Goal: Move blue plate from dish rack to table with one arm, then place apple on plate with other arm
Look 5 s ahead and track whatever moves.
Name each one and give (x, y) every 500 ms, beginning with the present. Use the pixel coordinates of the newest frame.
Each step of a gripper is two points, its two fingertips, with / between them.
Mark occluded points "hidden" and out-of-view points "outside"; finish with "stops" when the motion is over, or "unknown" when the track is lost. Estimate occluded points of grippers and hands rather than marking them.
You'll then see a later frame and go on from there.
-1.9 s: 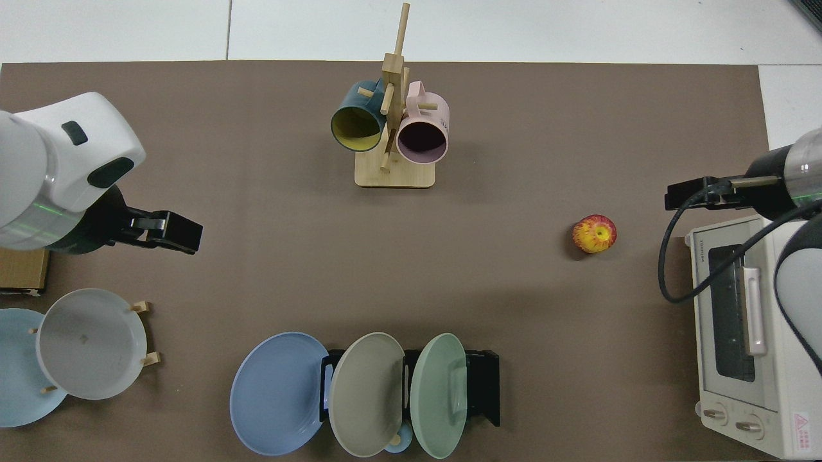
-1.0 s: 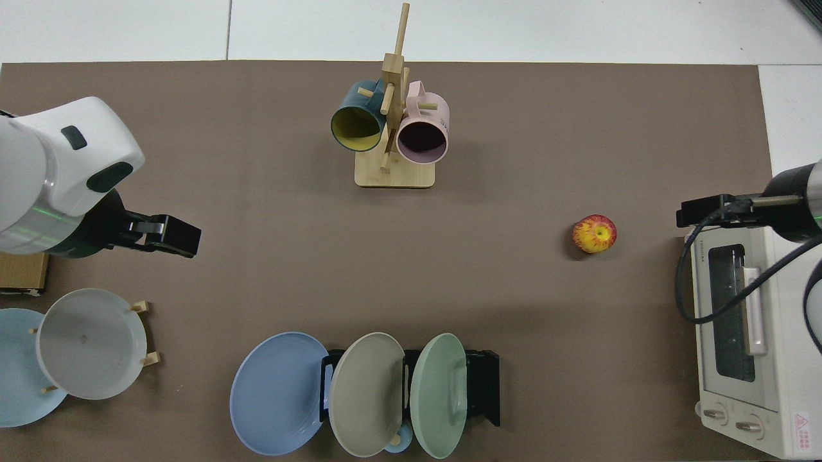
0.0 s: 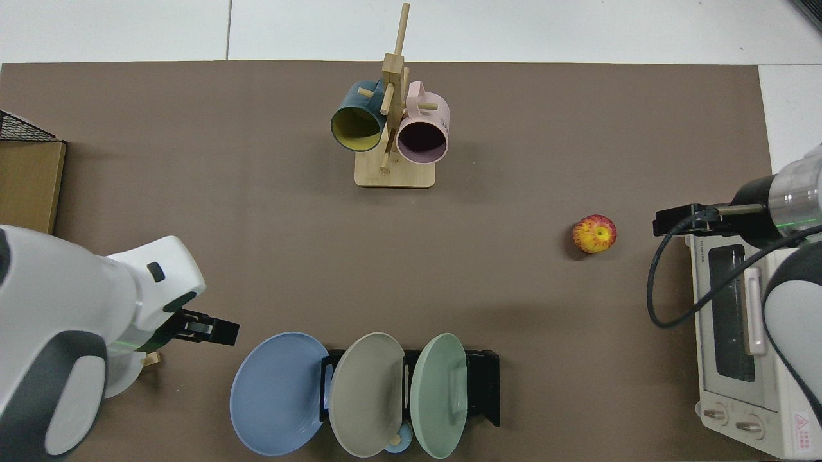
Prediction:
blue plate: (280, 393) (280, 393) (283, 394) (278, 390) (233, 345) (276, 282) (315, 254) (361, 240) (388, 249) (407, 264) (423, 268)
red-yellow apple: (593, 234) (593, 234) (593, 234) (593, 234) (593, 234) (593, 234) (599, 228) (623, 217) (648, 214) stops
robot's left gripper: (223, 334)/(162, 323) (269, 363)/(218, 352) (283, 384)/(247, 376) (265, 383)/(258, 381) (214, 345)/(205, 343) (255, 272)/(247, 272) (287, 251)/(281, 252) (337, 240)/(332, 240) (367, 248)/(361, 248) (386, 265)/(380, 266) (393, 264)/(376, 267)
robot's right gripper: (720, 229)/(658, 229) (682, 217)/(624, 216) (639, 221)/(588, 220) (626, 228)/(579, 228) (619, 230)/(574, 231) (614, 239)/(571, 239) (610, 236)/(574, 237) (633, 223)/(593, 224) (666, 222)/(622, 224) stops

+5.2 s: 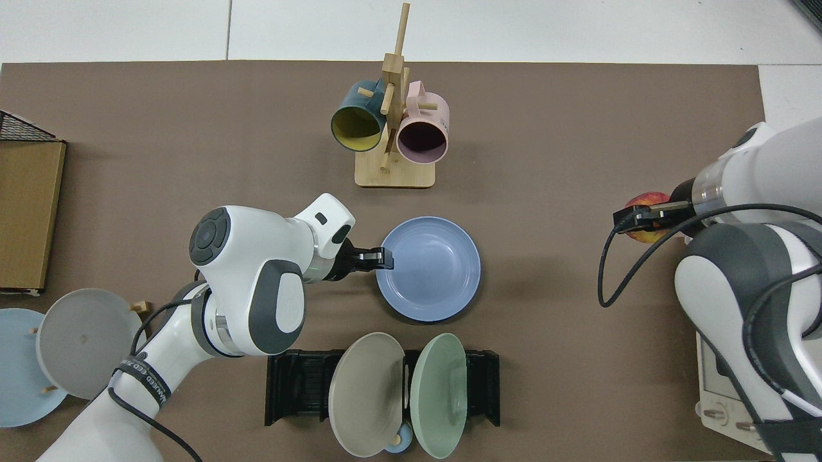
red-yellow apple: (649, 217) (607, 222) (528, 238) (471, 254) hidden hidden (433, 287) stops
robot's left gripper: (390, 263)/(370, 265) (378, 266)/(351, 267) (282, 266)/(227, 260) (219, 259)/(153, 250) (209, 254)/(142, 244) (193, 248)/(124, 240) (162, 242)/(91, 239) stops
robot's right gripper: (665, 225)/(620, 227) (631, 229)/(586, 233) (545, 245)/(500, 248) (482, 265)/(440, 265) (451, 277)/(412, 274) (451, 287)/(414, 283) (457, 288)/(409, 283) (500, 248)/(446, 241) (635, 191)/(579, 195) (731, 202)/(672, 209) (747, 199)/(685, 207)

